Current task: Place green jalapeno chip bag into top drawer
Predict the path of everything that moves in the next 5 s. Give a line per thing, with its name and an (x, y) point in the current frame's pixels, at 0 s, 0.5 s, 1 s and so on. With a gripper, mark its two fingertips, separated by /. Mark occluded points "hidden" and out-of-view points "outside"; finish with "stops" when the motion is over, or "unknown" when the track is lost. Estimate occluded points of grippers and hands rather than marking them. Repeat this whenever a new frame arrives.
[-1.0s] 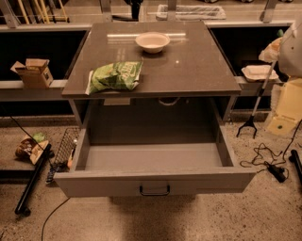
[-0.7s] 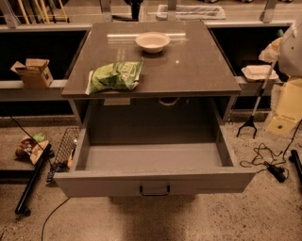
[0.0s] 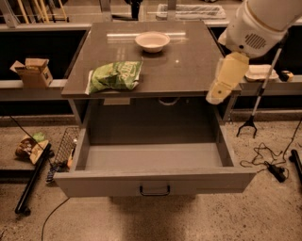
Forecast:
green jalapeno chip bag: (115, 77) (115, 77) (115, 77) (115, 77) (115, 77) (115, 77) (115, 77) (115, 76) (119, 72) (130, 76) (146, 87)
robot gripper with yellow fingers: (212, 102)/(211, 92) (185, 97)/(184, 87) (159, 92)/(157, 81) (133, 90)/(133, 78) (112, 93)/(113, 79) (111, 95)/(114, 79) (120, 96)/(122, 79) (130, 90)/(131, 76) (138, 78)/(138, 72) (149, 71)/(149, 67) (165, 75)/(165, 71)

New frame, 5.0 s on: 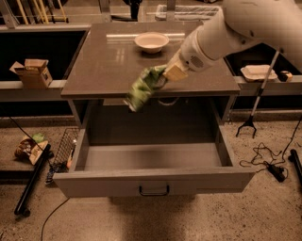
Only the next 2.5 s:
green jalapeno chip bag: (146, 87) (169, 104) (168, 110) (167, 119) (165, 126) (164, 134)
robot gripper with yellow fingers: (165, 75)/(165, 71) (182, 87)/(182, 82) (181, 96)/(181, 91) (180, 107)/(180, 103) (180, 117)/(180, 112) (180, 126)/(181, 122)

